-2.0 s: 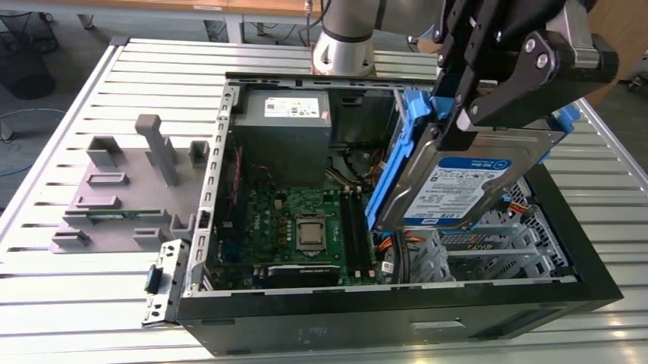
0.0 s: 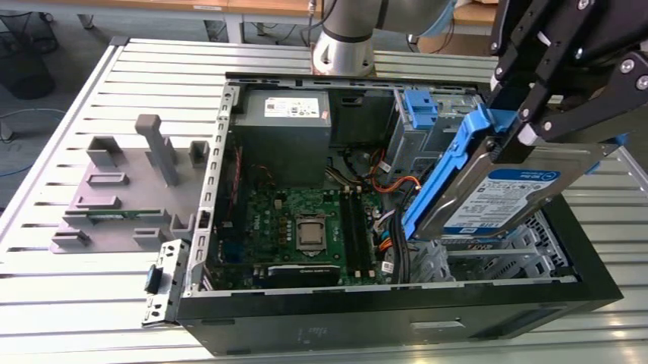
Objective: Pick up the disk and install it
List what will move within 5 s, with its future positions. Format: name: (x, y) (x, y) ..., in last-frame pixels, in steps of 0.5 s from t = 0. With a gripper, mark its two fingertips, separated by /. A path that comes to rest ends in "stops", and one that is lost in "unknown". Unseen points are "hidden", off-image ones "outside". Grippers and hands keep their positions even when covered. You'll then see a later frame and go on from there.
hard drive in blue caddy: (506, 182) (509, 182) (511, 182) (513, 182) (515, 182) (517, 182) (519, 181) (521, 181) (524, 182) (527, 183) (530, 184)
gripper: (485, 127)/(498, 154) (489, 128)/(503, 155) (490, 128)/(503, 155) (494, 128)/(508, 155) (501, 129)/(515, 156) (502, 129)/(517, 156) (503, 128)/(518, 155) (503, 127)/(518, 155) (508, 127)/(523, 154) (517, 128)/(533, 155) (522, 129)/(538, 156)

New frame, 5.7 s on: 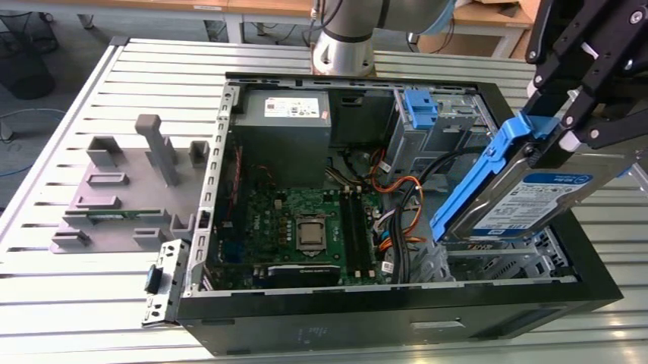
hard drive in blue caddy: (535, 185) (538, 186) (539, 188) (539, 190) (541, 191) stops
gripper: (523, 132)/(539, 159) (526, 135)/(543, 162) (524, 140)/(540, 167) (525, 142)/(541, 169) (529, 144)/(545, 171) (530, 144)/(546, 171) (532, 144)/(548, 171) (536, 145)/(552, 171) (534, 147)/(550, 174) stops

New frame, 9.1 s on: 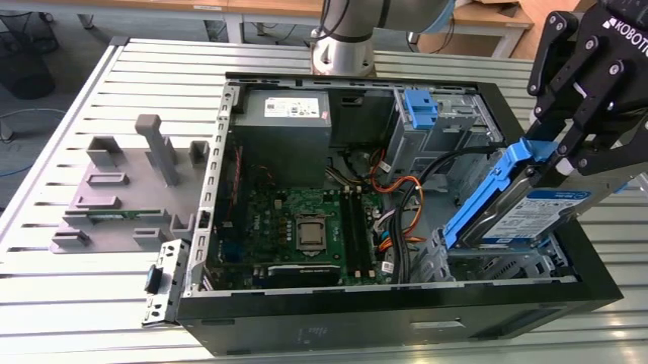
hard drive in blue caddy: (540, 197) (539, 197) (539, 196) (538, 196) (538, 196) (538, 196) (537, 196) (537, 196) (534, 198) (531, 201) (525, 206)
gripper: (527, 153)/(541, 179) (527, 152)/(541, 177) (526, 152)/(540, 178) (526, 153)/(539, 178) (526, 152)/(539, 177) (526, 152)/(539, 177) (525, 153)/(538, 178) (524, 154)/(538, 179) (522, 157)/(535, 182) (520, 160)/(532, 185) (514, 167)/(527, 191)

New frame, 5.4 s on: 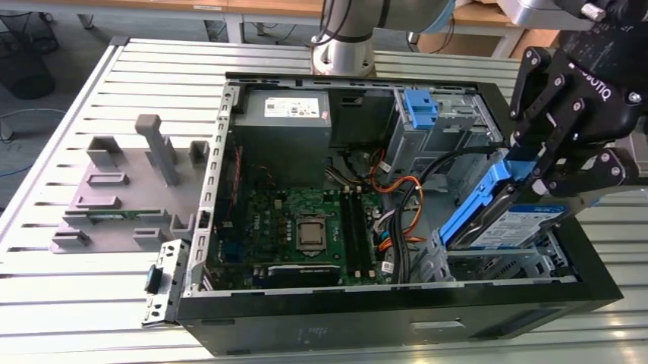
hard drive in blue caddy: (521, 210) (517, 215) (512, 219) (508, 223) (503, 228) (496, 234) (489, 240) (482, 247) (476, 252) stops
gripper: (511, 172)/(522, 196) (506, 178)/(517, 202) (501, 184)/(512, 208) (497, 190)/(507, 213) (493, 195)/(502, 219) (490, 198)/(500, 221) (490, 198)/(500, 221) (489, 195)/(501, 224) (488, 194)/(502, 228) (490, 196)/(504, 230) (497, 197)/(511, 231)

